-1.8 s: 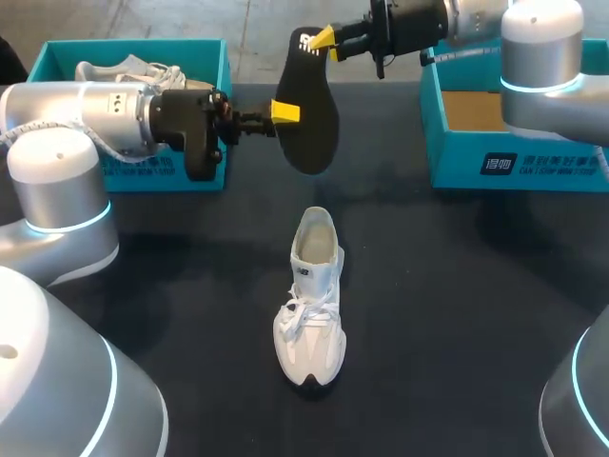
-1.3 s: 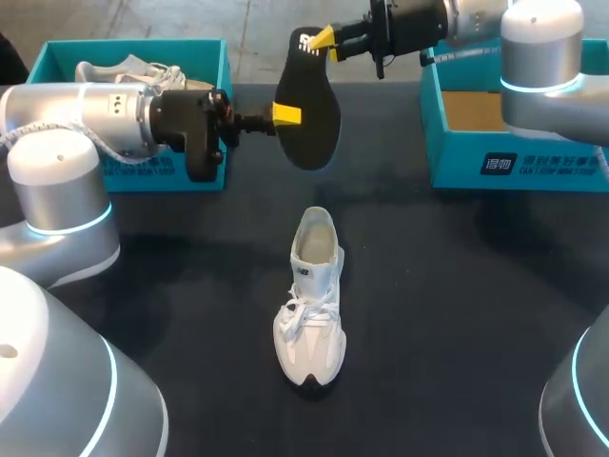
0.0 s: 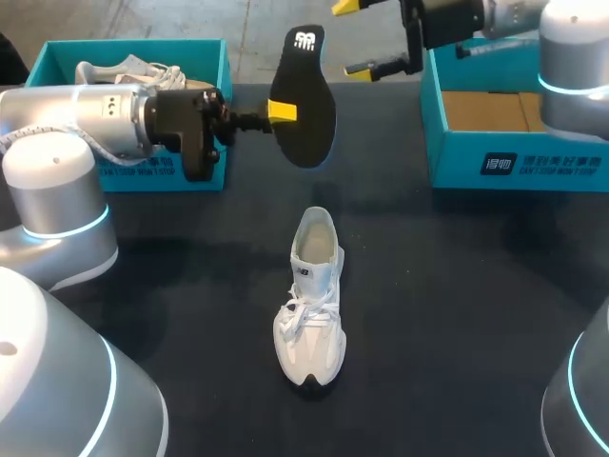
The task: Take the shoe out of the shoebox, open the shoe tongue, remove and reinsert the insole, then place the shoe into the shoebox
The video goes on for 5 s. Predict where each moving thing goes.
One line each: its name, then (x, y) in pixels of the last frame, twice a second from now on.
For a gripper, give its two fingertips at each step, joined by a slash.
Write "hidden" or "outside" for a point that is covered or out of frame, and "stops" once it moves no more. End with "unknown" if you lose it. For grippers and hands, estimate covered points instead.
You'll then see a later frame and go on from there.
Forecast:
black and blue insole: (303, 100) (288, 103) (273, 108) (255, 121) (245, 135) (249, 144) (250, 144) (252, 145) (248, 144) (250, 139) (254, 138)
robot's left gripper: (296, 114)/(297, 115) (282, 113)/(282, 115) (266, 117)/(267, 119) (248, 128)/(248, 131) (232, 129)/(232, 133) (235, 136)/(236, 140) (236, 135)/(236, 139) (233, 134)/(233, 139) (234, 125)/(234, 129) (236, 109)/(236, 111) (238, 106)/(237, 107)
robot's right gripper: (331, 14)/(342, 67) (358, 43)/(365, 96) (370, 70)/(378, 123) (373, 73)/(381, 126) stops

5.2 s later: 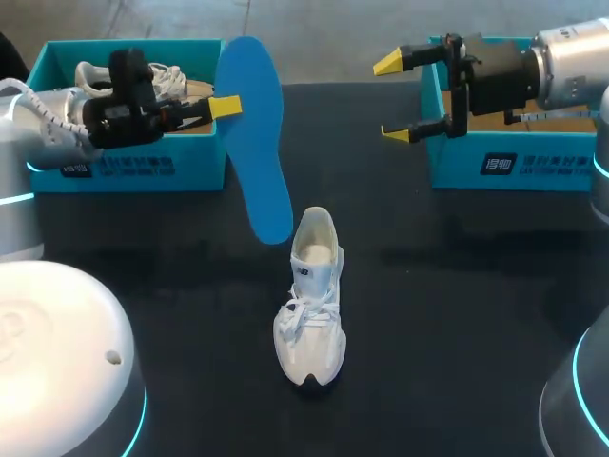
black and blue insole: (254, 136) (260, 134) (264, 132) (263, 131) stops
robot's left gripper: (240, 101)/(239, 101) (241, 98)/(241, 98) (255, 90)/(254, 87) (259, 92)/(259, 88) (261, 87)/(261, 83) stops
robot's right gripper: (374, 74)/(381, 127) (374, 74)/(381, 127) (374, 74)/(381, 127) (374, 74)/(381, 127) (374, 74)/(381, 127) (374, 74)/(381, 127) (361, 50)/(382, 102) (323, 9)/(369, 58) (281, 11)/(347, 40) (239, 27)/(310, 40) (191, 51)/(263, 54)

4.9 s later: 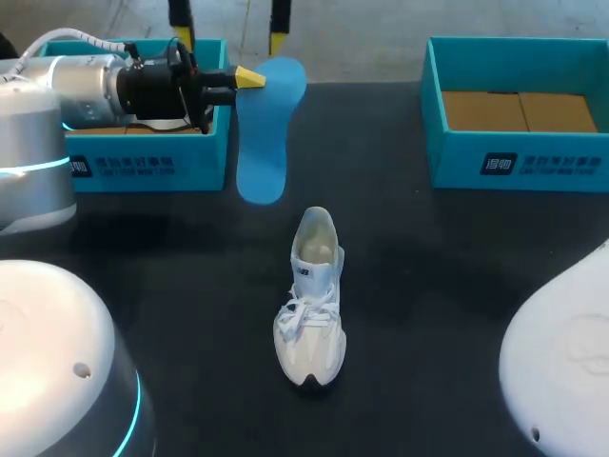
robot's right gripper: (198, 48)/(270, 53) (184, 60)/(254, 54) (198, 40)/(271, 39) (247, 37)/(321, 49) (280, 30)/(349, 55) (312, 32)/(372, 67) (339, 32)/(387, 75) (357, 35)/(386, 85) (370, 31)/(380, 85) (375, 39)/(377, 92) (376, 46)/(376, 98)

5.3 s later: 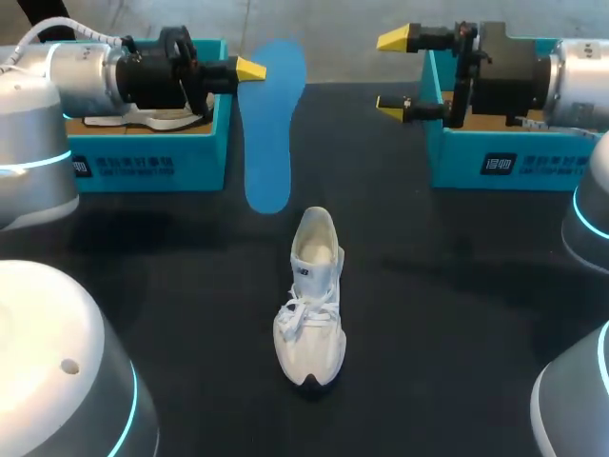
black and blue insole: (270, 122) (273, 96) (275, 71) (278, 55) (280, 56) (282, 56) (282, 51) (282, 42) (282, 54) (283, 66) (284, 73)
robot's left gripper: (266, 77)/(265, 74) (267, 59)/(267, 58) (274, 43)/(273, 43) (264, 26)/(263, 28) (269, 31)/(268, 34) (273, 42)/(272, 46) (268, 48)/(268, 52) (268, 48)/(268, 52) (274, 64)/(274, 67) (270, 86)/(270, 88) (270, 84)/(270, 87)

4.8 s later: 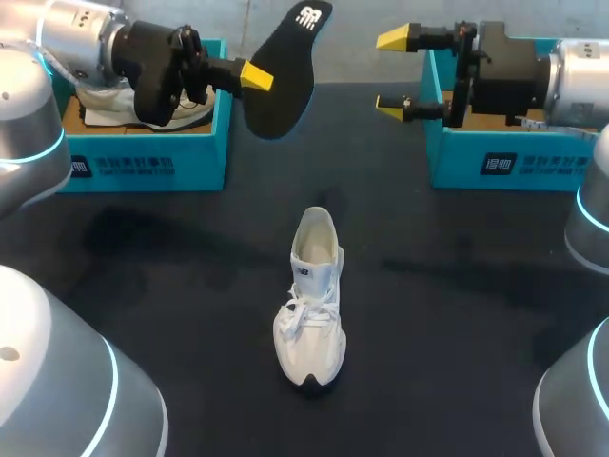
robot's left gripper: (270, 85)/(270, 87) (270, 84)/(270, 87) (270, 84)/(270, 87) (270, 84)/(270, 87) (270, 84)/(270, 86) (270, 84)/(270, 86) (269, 84)/(270, 86) (269, 84)/(270, 86) (269, 84)/(270, 86) (269, 84)/(269, 86) (268, 75)/(269, 100)
robot's right gripper: (377, 46)/(377, 98) (359, 54)/(362, 105) (320, 51)/(331, 100) (285, 65)/(298, 101) (273, 79)/(283, 105) (272, 78)/(281, 98) (273, 79)/(279, 94) (278, 84)/(280, 90) (278, 82)/(283, 94) (281, 89)/(282, 91) (282, 94)/(283, 96)

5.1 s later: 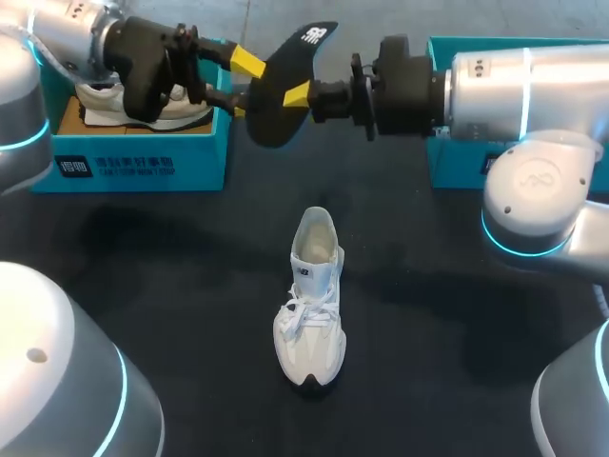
black and blue insole: (285, 85) (286, 109) (286, 131) (286, 149) (285, 154) (284, 163) (283, 173) (282, 183) stops
robot's left gripper: (264, 73)/(265, 104) (244, 74)/(236, 112) (225, 66)/(205, 99) (220, 44)/(183, 66) (241, 37)/(193, 46) (248, 42)/(196, 50) (270, 54)/(213, 60) (276, 63)/(218, 69) (287, 72)/(230, 75) (284, 60)/(228, 70) (256, 63)/(204, 82)
robot's right gripper: (284, 98)/(285, 100) (288, 123)/(289, 125) (289, 148)/(290, 150) (290, 168)/(291, 170) (287, 175)/(288, 176) (289, 188)/(290, 189) (285, 204)/(286, 205) stops

